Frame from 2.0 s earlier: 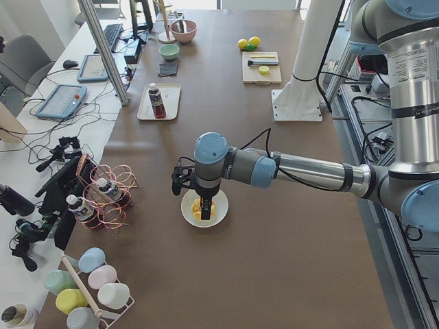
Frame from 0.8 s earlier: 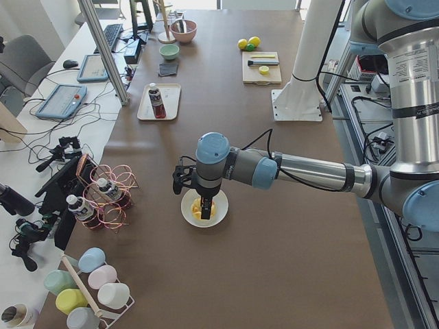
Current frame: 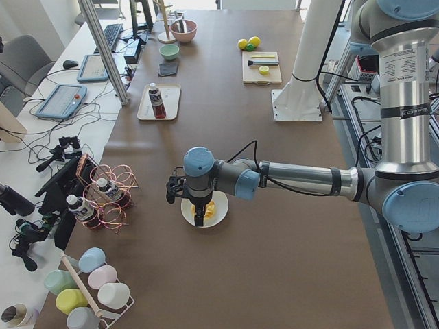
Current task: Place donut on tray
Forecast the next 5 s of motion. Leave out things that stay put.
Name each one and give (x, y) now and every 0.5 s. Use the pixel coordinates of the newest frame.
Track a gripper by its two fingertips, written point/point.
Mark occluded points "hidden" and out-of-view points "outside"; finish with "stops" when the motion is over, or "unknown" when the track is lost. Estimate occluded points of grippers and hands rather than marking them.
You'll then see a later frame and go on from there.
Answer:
round white plate: (204, 206) (204, 206) (204, 206) (204, 206) (204, 206) (204, 206) (204, 206) (204, 206) (203, 202) (200, 184) (194, 146)
robot's left gripper: (200, 223)/(203, 201) (200, 233)/(204, 212) (200, 233)/(203, 212) (197, 237)/(201, 217) (198, 236)/(202, 218) (200, 237)/(203, 222) (200, 235)/(203, 223) (201, 232)/(203, 224) (202, 228)/(202, 227) (196, 205)/(196, 205) (191, 166)/(191, 165)

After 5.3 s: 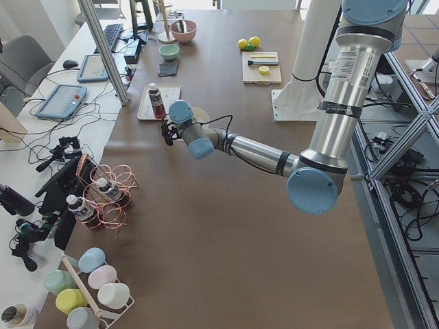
round white plate: (191, 121) (199, 100) (199, 87) (201, 79) (202, 73) (203, 69) (203, 65) stops
golden yellow donut: hidden hidden (200, 88) (202, 81) (203, 75) (203, 71) (203, 68) stops
robot's left gripper: (194, 142)/(194, 141) (202, 119)/(202, 118) (210, 99)/(210, 98) (212, 89)/(212, 88) (213, 82)/(213, 81) (214, 78)/(213, 77) (214, 76)/(213, 76) (214, 75)/(213, 74) (214, 75)/(214, 75) (214, 75)/(214, 74) (216, 78)/(212, 70)
robot's right gripper: (212, 6)/(212, 1) (210, 11)/(209, 6) (204, 23)/(203, 18) (201, 41)/(203, 36) (204, 51)/(207, 46) (208, 53)/(210, 48) (209, 55)/(211, 51) stops

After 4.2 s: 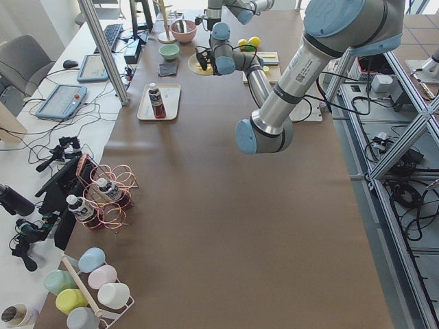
round white plate: (204, 64) (205, 64) (206, 64) (196, 68) (183, 73) (170, 80) (160, 87) (160, 92) (160, 95) stops
golden yellow donut: (204, 66) (205, 67) (207, 68) (196, 72) (182, 76) (168, 83) (157, 90) (156, 96) (156, 99) stops
robot's left gripper: (214, 75)/(214, 75) (215, 75)/(214, 73) (217, 80)/(211, 67) (220, 84)/(213, 70) (224, 89)/(216, 75) (225, 91)/(217, 76) (224, 91)/(215, 77) (223, 91)/(215, 76) (224, 91)/(215, 77) (224, 93)/(215, 79) (218, 100)/(213, 86)
robot's right gripper: (211, 53)/(211, 53) (211, 53)/(211, 53) (212, 53)/(212, 53) (208, 54)/(208, 53) (192, 61)/(192, 61) (176, 71)/(177, 70) (169, 78)/(170, 78) (170, 85)/(171, 85) (171, 87)/(172, 87) (165, 83)/(173, 81) (170, 66)/(179, 62)

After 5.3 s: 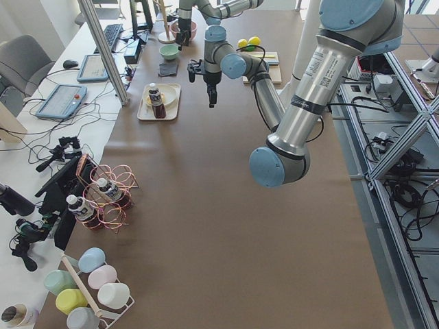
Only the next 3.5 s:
robot's left gripper: (211, 108)/(209, 94) (203, 124)/(206, 110) (194, 157)/(202, 142) (193, 198)/(205, 180) (199, 215)/(211, 196) (201, 220)/(210, 199) (202, 227)/(210, 206) (199, 230)/(208, 209)
robot's right gripper: (178, 50)/(184, 46) (192, 27)/(194, 22) (202, 10)/(202, 5) (208, 5)/outside stops

